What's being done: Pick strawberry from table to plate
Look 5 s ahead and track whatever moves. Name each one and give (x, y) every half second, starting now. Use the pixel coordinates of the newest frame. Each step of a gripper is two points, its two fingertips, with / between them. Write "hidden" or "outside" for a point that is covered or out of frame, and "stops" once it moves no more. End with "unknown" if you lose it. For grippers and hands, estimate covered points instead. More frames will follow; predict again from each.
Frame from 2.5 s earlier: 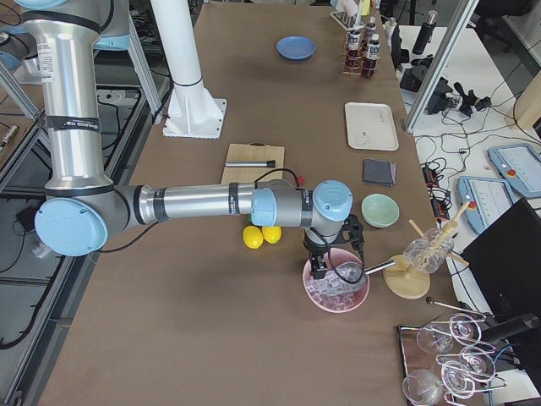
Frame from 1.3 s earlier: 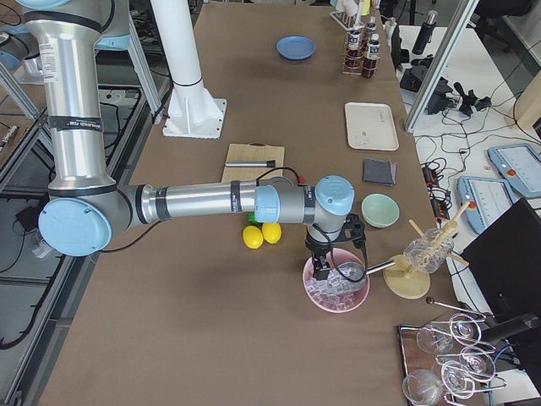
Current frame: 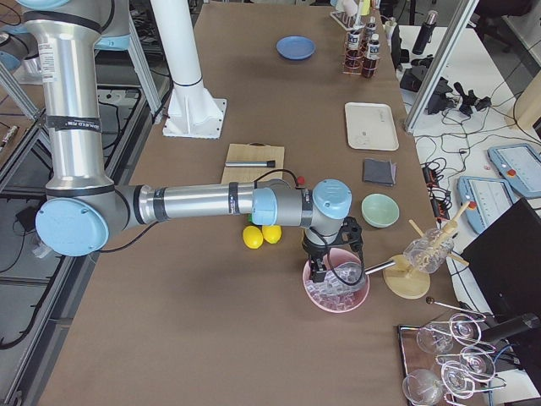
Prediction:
blue plate: (296, 47) (296, 47) (296, 47) (296, 47) (296, 47) (296, 47) (296, 47) (296, 47) (298, 49) (297, 61) (292, 81)
robot's left gripper: outside/(302, 1) outside/(300, 0) outside/(298, 1) (300, 1)/(299, 7) (301, 18)/(299, 24) (302, 30)/(300, 36) (301, 36)/(299, 42) (300, 39)/(299, 42) (300, 41)/(299, 41) (301, 41)/(301, 41) (306, 53)/(306, 53)
robot's right gripper: (306, 249)/(312, 277) (306, 249)/(312, 278) (306, 249)/(312, 277) (306, 243)/(311, 271) (304, 237)/(310, 264) (303, 236)/(309, 263) (302, 237)/(308, 264) (302, 237)/(308, 264) (303, 235)/(310, 262) (314, 220)/(320, 246) (316, 192)/(321, 216)

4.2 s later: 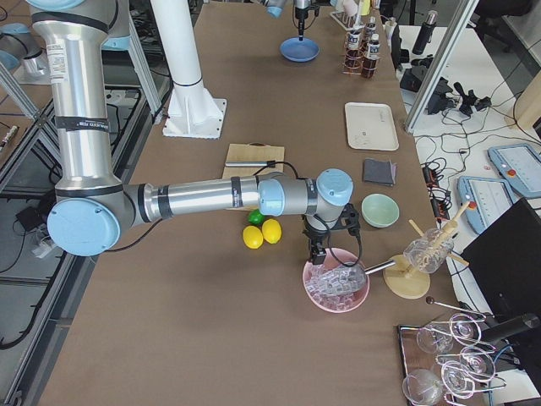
blue plate: (299, 49) (295, 69) (290, 90) (286, 110) (281, 116) (277, 120) stops
red strawberry: hidden hidden hidden (300, 180) (300, 180) (300, 180) (300, 180) (300, 180) (301, 164) (303, 142) (293, 134)
robot's left gripper: (299, 41)/(299, 42) (305, 42)/(305, 42) (302, 68)/(302, 68) (286, 97)/(286, 97) (278, 106)/(278, 106) (277, 108)/(277, 108) (280, 102)/(281, 106) (283, 100)/(283, 105) (285, 98)/(286, 102) (298, 82)/(299, 87) (310, 61)/(310, 66)
robot's right gripper: (307, 231)/(314, 258) (316, 208)/(321, 233) (315, 182)/(319, 205) (309, 166)/(311, 187) (300, 161)/(301, 180) (300, 163)/(301, 180) (301, 168)/(302, 183) (300, 174)/(300, 184) (301, 172)/(301, 178) (303, 139)/(303, 145) (285, 118)/(284, 123)

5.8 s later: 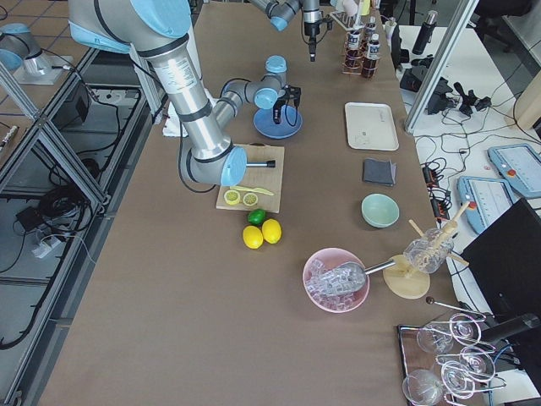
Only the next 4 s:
robot's left gripper: (313, 57)/(312, 62) (313, 57)/(312, 62) (315, 54)/(314, 59) (325, 29)/(324, 35) outside/(323, 3) outside outside outside outside
robot's right gripper: (278, 119)/(277, 123) (277, 119)/(277, 125) (284, 109)/(283, 124) (310, 130)/(310, 149) (323, 188)/(327, 212) (320, 247)/(325, 278) (317, 256)/(322, 288) stops

